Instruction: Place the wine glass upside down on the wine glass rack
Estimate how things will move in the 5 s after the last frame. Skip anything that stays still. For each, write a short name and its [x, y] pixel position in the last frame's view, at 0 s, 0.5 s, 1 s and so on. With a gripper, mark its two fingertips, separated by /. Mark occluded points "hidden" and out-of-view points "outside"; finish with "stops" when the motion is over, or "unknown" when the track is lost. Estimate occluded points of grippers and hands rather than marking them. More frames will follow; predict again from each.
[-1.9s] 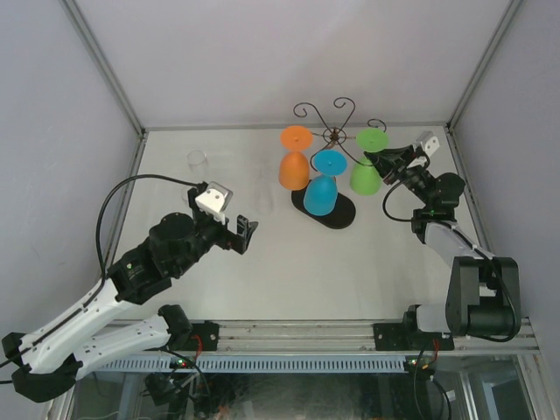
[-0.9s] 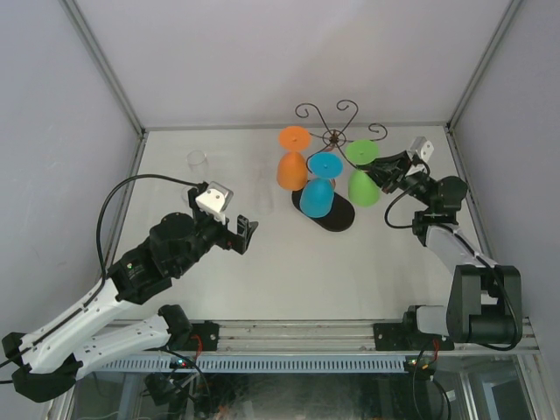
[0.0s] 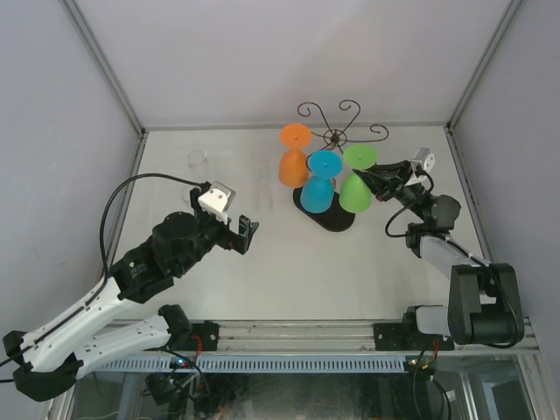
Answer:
robot's right gripper: [357, 165]/[357, 164] [360, 169]/[361, 168] [366, 165]/[368, 164] [362, 172]/[378, 161] [382, 193]/[413, 186] [395, 176]/[432, 167] [376, 138]/[408, 117] [348, 145]/[367, 115] [344, 148]/[358, 122] [334, 155]/[344, 127] [326, 156]/[332, 132]

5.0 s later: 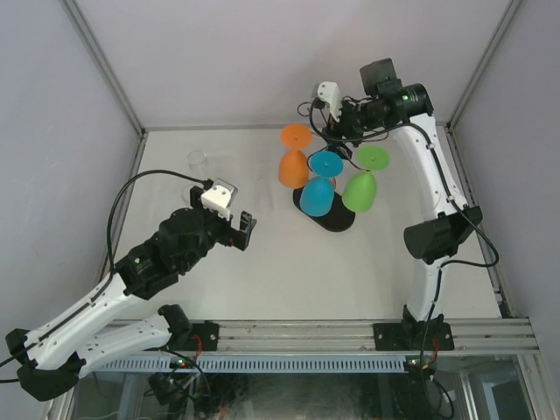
green wine glass: [364, 180] [363, 182] [361, 184] [349, 189] [334, 189] [317, 188] [309, 185] [307, 184] stops
blue wine glass: [319, 184] [318, 184] [316, 184] [304, 180] [296, 168] [283, 162] [284, 154] [287, 150] [285, 150] [282, 151] [280, 151]
orange wine glass: [294, 157] [294, 156] [294, 155] [292, 148] [295, 136] [293, 130] [301, 125] [306, 123] [305, 123] stops
wire rack with black base: [332, 172] [332, 172] [332, 172] [330, 172] [326, 172] [319, 170] stops
robot's right gripper: [326, 155]/[332, 133] [326, 153]/[331, 134] [326, 153]/[334, 134] [323, 150]/[335, 135] [321, 144]/[336, 134] [313, 142]/[331, 134] [316, 140]/[336, 135] [319, 140]/[339, 137] [318, 139]/[338, 136] [312, 139]/[338, 134] [312, 138]/[338, 131]

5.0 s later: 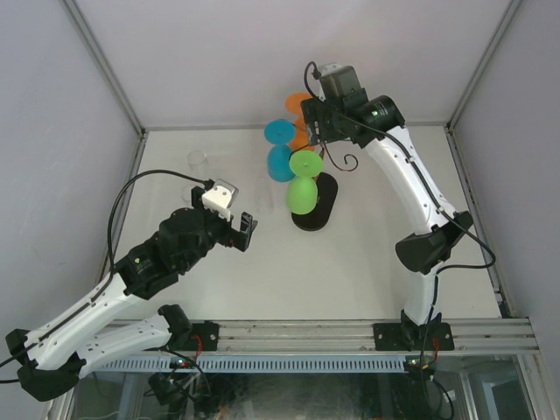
clear champagne flute: [198, 209] [198, 209] hidden [198, 209] [198, 209] [198, 209] [198, 209] [198, 209] [201, 206] [224, 215] [251, 228]
robot's left gripper: [224, 204]/[255, 221] [224, 204]/[255, 220] [204, 193]/[239, 206] [164, 204]/[201, 204] [163, 215]/[199, 211] [173, 214]/[206, 210] [178, 204]/[208, 201] [183, 200]/[205, 199] [183, 196]/[203, 195] [202, 206]/[222, 208] [231, 219]/[250, 224]
robot's right gripper: [313, 138]/[338, 130] [323, 135]/[352, 126] [349, 176]/[384, 158] [340, 216]/[369, 200] [338, 225]/[366, 211] [337, 231]/[364, 217] [337, 234]/[364, 220] [338, 234]/[365, 220] [349, 226]/[380, 219] [344, 234]/[373, 231] [316, 247]/[336, 248]

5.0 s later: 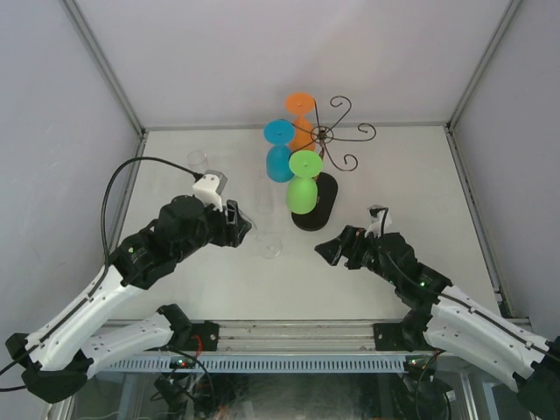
clear champagne flute: [251, 228] [261, 232] [263, 232] [265, 230] [266, 229] [276, 234] [274, 253] [280, 270] [286, 274] [289, 282] [287, 288]
robot's left gripper: [230, 219]/[249, 224] [240, 222]/[258, 228] [243, 222]/[261, 228] [244, 220]/[262, 226] [239, 219]/[264, 226] [223, 210]/[251, 220] [199, 209]/[228, 223] [198, 211]/[228, 228] [216, 214]/[242, 238] [240, 220]/[255, 254] [266, 243]/[267, 269]
robot's right gripper: [317, 247]/[336, 248] [298, 248]/[310, 251] [292, 248]/[300, 251] [290, 248]/[291, 248] [291, 244]/[292, 244] [307, 243]/[307, 243] [318, 250]/[319, 250] [316, 255]/[317, 254] [312, 255]/[312, 254] [305, 266]/[305, 265] [302, 267]/[302, 266]

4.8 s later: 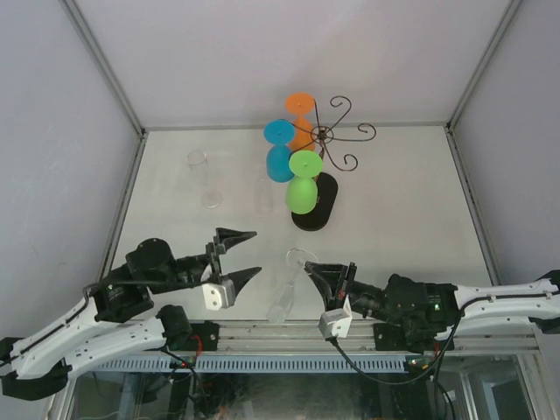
clear champagne flute: [290, 285] [284, 293] [283, 293] [285, 288] [287, 276] [288, 270] [287, 269] [287, 268] [297, 263] [310, 258] [318, 255]
robot's left gripper: [258, 236]/[262, 267] [280, 260]/[278, 274] [282, 272]/[282, 272] [278, 267]/[278, 267] [272, 252]/[272, 252] [270, 246]/[270, 246] [269, 243]/[269, 243] [267, 242]/[268, 244] [258, 226]/[267, 248] [229, 210]/[251, 237] [206, 206]/[235, 222]
robot's right gripper: [305, 266]/[305, 265] [293, 272]/[293, 271] [292, 274]/[292, 273] [302, 273]/[304, 258] [311, 270]/[321, 249] [284, 270]/[296, 254] [277, 265]/[283, 257] [278, 260]/[279, 259] [289, 252]/[290, 251] [305, 250]/[306, 249] [314, 249]/[315, 248]

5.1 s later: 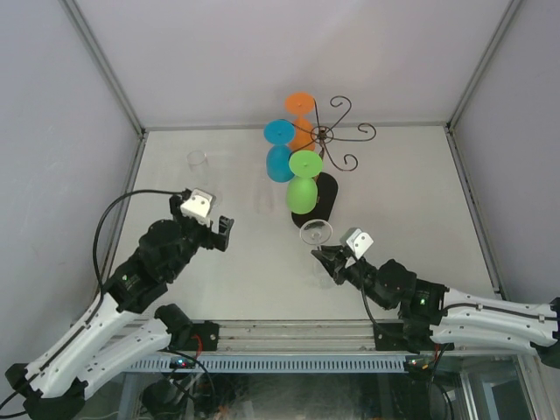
clear champagne flute: [319, 254] [338, 239] [371, 202] [362, 183] [355, 175] [348, 175] [341, 177] [340, 180] [347, 178] stops
robot's left gripper: [203, 207]/[233, 220] [206, 222]/[237, 233] [207, 231]/[237, 240] [194, 226]/[226, 235] stops
robot's right gripper: [315, 248]/[317, 246] [334, 232]/[335, 230] [369, 196]/[371, 195] [361, 174]/[362, 173] [352, 166]/[354, 165] [345, 163]/[346, 162] [336, 170]/[337, 169] [334, 176]/[335, 174] [343, 172]/[345, 171] [349, 168]/[350, 167] [344, 171]/[348, 168]

